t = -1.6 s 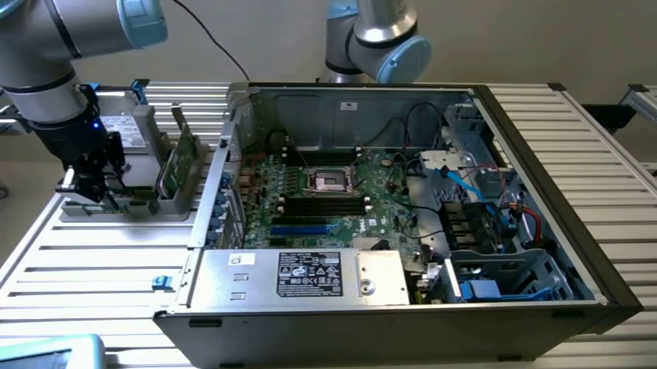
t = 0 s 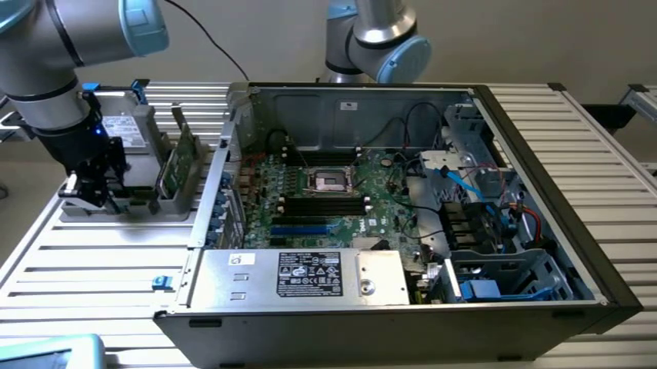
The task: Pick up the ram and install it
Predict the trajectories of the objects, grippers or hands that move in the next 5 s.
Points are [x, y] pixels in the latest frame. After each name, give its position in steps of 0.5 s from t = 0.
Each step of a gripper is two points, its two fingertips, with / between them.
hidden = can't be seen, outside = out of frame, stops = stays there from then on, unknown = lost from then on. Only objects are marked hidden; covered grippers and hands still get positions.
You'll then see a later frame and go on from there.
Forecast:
green RAM stick: [109, 204] [109, 204] [109, 204] [109, 204] [109, 204] [109, 204] [109, 204] [106, 200] [104, 197] [103, 195] [100, 192]
gripper: [122, 198]/[113, 213] [123, 199]/[114, 214] [123, 200]/[114, 214] [123, 200]/[114, 214] [120, 205]/[118, 209] [119, 205]/[118, 207] [117, 202]/[115, 204] [114, 199]/[113, 200] [113, 197]/[112, 199] [112, 194]/[111, 196] [110, 190]/[109, 192]

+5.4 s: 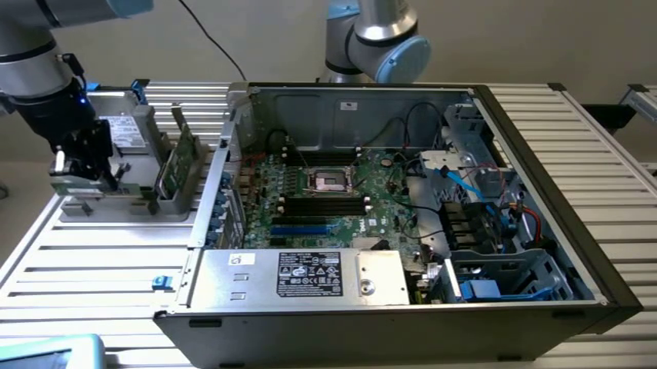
green RAM stick: [97, 190] [92, 185] [88, 179] [84, 172] [77, 162] [69, 151] [62, 138] [60, 130] [60, 122] [68, 117] [81, 113]
gripper: [110, 188]/[109, 190] [106, 184]/[105, 185] [102, 178]/[101, 180] [98, 170]/[97, 172] [92, 160]/[91, 161] [85, 148]/[83, 150] [78, 136]/[76, 138] [75, 127]/[74, 129] [77, 118]/[76, 120] [86, 113]/[85, 115] [100, 110]/[99, 111]

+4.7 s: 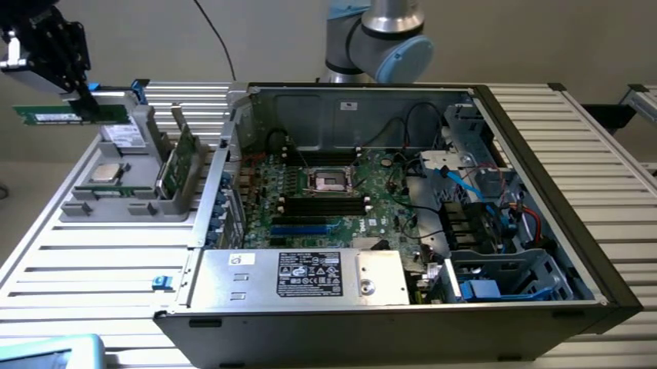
green RAM stick: [72, 115] [87, 112] [104, 109] [121, 107] [139, 105] [157, 105] [173, 105] [189, 105] [207, 105] [224, 105] [242, 105]
gripper: [91, 111]/[89, 113] [107, 109]/[105, 110] [123, 105]/[122, 107] [140, 103]/[139, 105] [158, 102]/[157, 104] [176, 102]/[175, 104] [193, 102]/[193, 103] [211, 102]/[210, 103] [225, 101]/[225, 103] [242, 101]/[242, 103] [260, 101]/[260, 103]

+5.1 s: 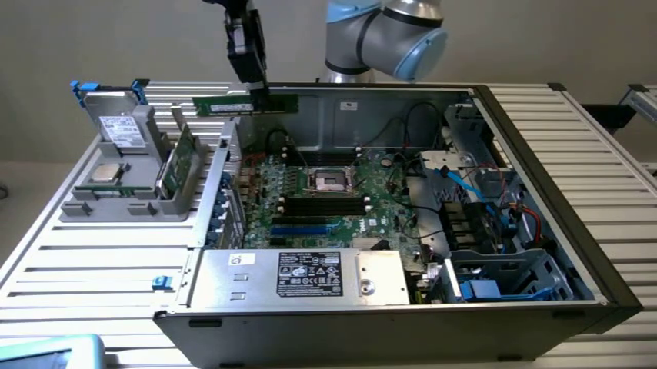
green RAM stick: [245, 105] [260, 105] [272, 104] [281, 104] [289, 104] [302, 103] [308, 102] [311, 102] [317, 101] [323, 100] [327, 99]
gripper: [263, 101]/[263, 103] [279, 101]/[280, 103] [289, 100]/[289, 102] [296, 100]/[296, 102] [308, 100]/[309, 101] [320, 99]/[320, 101] [324, 98]/[324, 100] [327, 98]/[327, 99] [332, 97]/[332, 98] [338, 96]/[338, 97] [342, 96]/[342, 97]

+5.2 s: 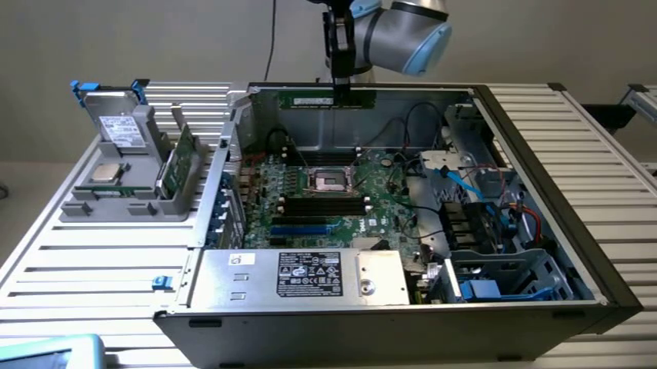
green RAM stick: [327, 99] [327, 99] [327, 99] [327, 100] [327, 100] [327, 104] [327, 108] [327, 111] [327, 116] [327, 122] [327, 128]
gripper: [342, 96]/[342, 97] [342, 96]/[342, 97] [342, 96]/[342, 97] [342, 96]/[342, 97] [342, 96]/[342, 98] [342, 101]/[342, 102] [341, 105]/[342, 106] [341, 108]/[342, 110] [341, 113]/[342, 114] [341, 119]/[341, 120] [341, 125]/[341, 127]

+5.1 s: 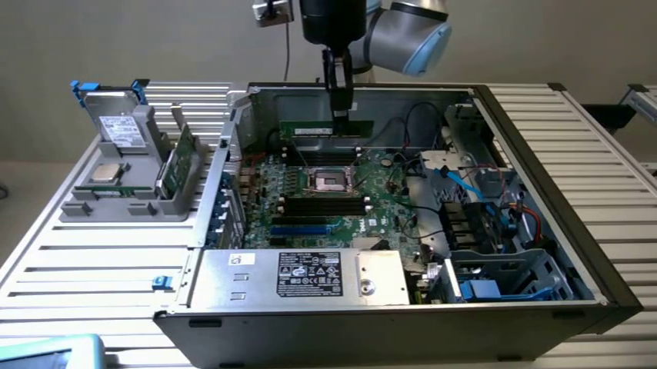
green RAM stick: [326, 129] [326, 136] [326, 141] [325, 147] [325, 152] [325, 156] [325, 161] [325, 165] stops
gripper: [341, 127]/[341, 128] [341, 134]/[341, 135] [340, 139]/[341, 141] [340, 144]/[340, 146] [340, 149]/[340, 151] [339, 154]/[340, 156] [339, 159]/[339, 160] [339, 163]/[339, 165] stops

